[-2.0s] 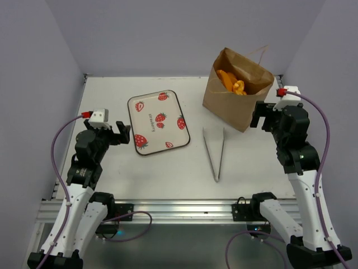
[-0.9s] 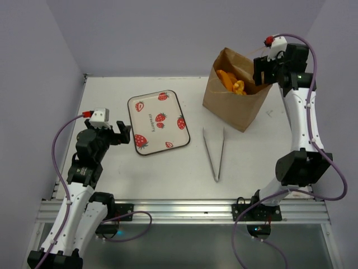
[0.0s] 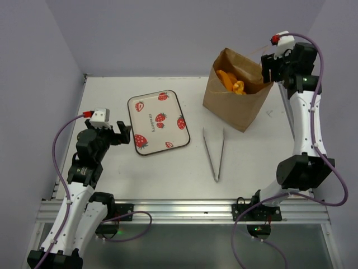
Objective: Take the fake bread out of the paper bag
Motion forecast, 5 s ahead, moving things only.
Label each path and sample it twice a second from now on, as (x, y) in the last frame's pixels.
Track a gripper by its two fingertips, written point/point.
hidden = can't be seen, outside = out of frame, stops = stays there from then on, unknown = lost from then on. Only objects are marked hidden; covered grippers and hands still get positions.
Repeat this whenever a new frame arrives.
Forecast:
brown paper bag: (238, 90) (238, 90) (238, 90) (238, 90) (242, 87) (253, 88) (245, 101) (241, 104) (238, 105) stops
braided bread: (239, 91) (239, 91) (239, 91) (239, 91) (239, 90) (252, 97) (244, 112) (245, 115) (243, 116) stops
long orange loaf: (226, 83) (226, 83) (226, 83) (227, 83) (225, 86) (236, 101) (233, 103) (231, 107) (228, 109) stops
thick bread slice: (232, 79) (232, 79) (232, 79) (233, 79) (231, 79) (242, 87) (243, 95) (238, 99) (235, 102) stops
robot's left gripper: (109, 125)/(130, 126) (109, 125)/(130, 126) (110, 125)/(130, 126) (110, 125)/(130, 126) (110, 125)/(130, 126) (111, 125)/(131, 127) (146, 135)/(161, 140) (192, 167)/(210, 172) (205, 167)/(224, 169) (207, 160)/(224, 162) (207, 156)/(222, 159)
robot's right gripper: (263, 72)/(279, 67) (265, 74)/(274, 71) (266, 77)/(273, 74) (266, 80)/(268, 79) (267, 72)/(268, 72) (273, 64)/(274, 64) (268, 100)/(269, 100) (261, 106)/(261, 106) (257, 110)/(257, 110) (254, 112)/(255, 112) (254, 112)/(255, 112)

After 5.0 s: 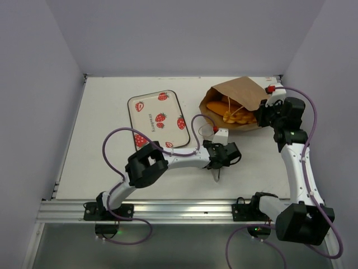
metal tongs: (215, 154) (214, 154) (211, 155) (209, 156) (210, 156) (210, 156) (210, 156) (209, 157) (198, 172) (191, 184) (186, 194)
robot's left gripper: (207, 157)/(222, 159) (207, 157)/(218, 158) (203, 159)/(210, 161) (203, 161)/(214, 164) (203, 161)/(216, 163) (202, 162)/(217, 163) (201, 162)/(215, 164) (206, 162)/(206, 162) (193, 179)/(193, 179) (189, 191)/(189, 191) (184, 200)/(185, 200)

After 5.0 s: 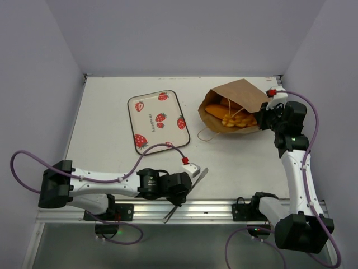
brown paper bag: (235, 108) (234, 108) (234, 108) (233, 111) (233, 114) (232, 117) stops
metal tongs: (186, 194) (192, 162) (198, 147) (197, 150) (196, 155) (196, 158) (202, 147) (203, 144) (205, 143) (203, 145) (195, 151)
braided bread: (239, 120) (239, 120) (238, 120) (237, 123) (235, 126) (233, 129) (233, 129) (234, 128) (235, 127) (233, 129) (230, 134)
long orange loaf: (224, 113) (224, 113) (223, 114) (221, 119) (220, 124) (218, 129) stops
robot's left gripper: (184, 200)/(185, 200) (190, 167)/(194, 169) (197, 148)/(204, 149) (191, 139)/(198, 139) (187, 155)/(193, 155) (192, 160)/(198, 162) (197, 147)/(203, 149) (197, 145)/(204, 149) (200, 146)/(204, 148) (201, 148)/(204, 150) (193, 152)/(196, 155)
robot's right gripper: (255, 114)/(255, 114) (253, 114)/(254, 114) (252, 115)/(253, 115) (251, 118)/(252, 117) (245, 129)/(245, 129) stops

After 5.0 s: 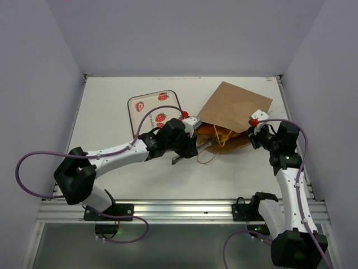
metal tongs: (195, 151) (189, 156) (182, 160) (172, 166) (159, 171) (145, 176) (132, 177) (128, 169) (143, 154) (158, 141) (163, 146)
braided bread: (230, 133) (225, 138) (220, 141) (214, 145) (203, 147) (190, 148) (174, 144) (161, 131) (162, 119) (164, 111) (165, 115)
robot's left gripper: (194, 151)/(197, 153) (187, 158)/(190, 160) (181, 162)/(185, 163) (172, 167)/(175, 169) (157, 173)/(161, 175) (144, 179)/(148, 181) (130, 182)/(134, 183) (124, 174)/(129, 175) (150, 147)/(154, 146) (159, 139)/(162, 137) (164, 152)/(166, 149)

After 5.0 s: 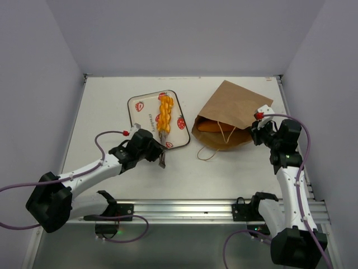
metal tongs: (163, 146) (168, 146) (170, 148) (170, 148) (174, 154) (190, 152) (200, 148) (203, 145) (204, 143) (206, 141) (207, 139)
braided bread: (165, 115) (171, 116) stops
robot's left gripper: (164, 152)/(166, 149) (169, 151)/(171, 148) (168, 155)/(173, 149) (168, 153)/(172, 148) (172, 161)/(176, 159) (192, 159)/(196, 158) (202, 151)/(205, 148) (204, 149)/(206, 144) (205, 147)/(207, 142) (207, 145)/(208, 139) (209, 144)/(211, 137)

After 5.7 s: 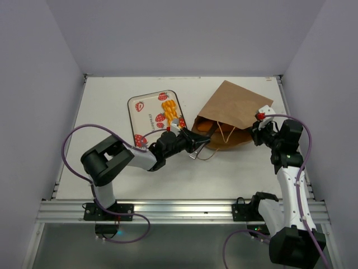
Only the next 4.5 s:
metal tongs: (208, 137) (206, 139) (204, 142) (202, 144) (199, 148) (196, 153) (194, 158) (188, 161) (179, 165) (172, 168)
thick bread slice: hidden hidden hidden (221, 120) (219, 123) (217, 127) (215, 130) (211, 132) (204, 134) (197, 136)
robot's left gripper: (209, 139)/(210, 138) (208, 139)/(209, 138) (205, 145)/(206, 144) (204, 146)/(205, 145) (201, 152)/(202, 150) (199, 156)/(199, 155) (195, 161)/(196, 160) (189, 165)/(190, 163) (181, 168)/(182, 167) (170, 173)/(170, 172)

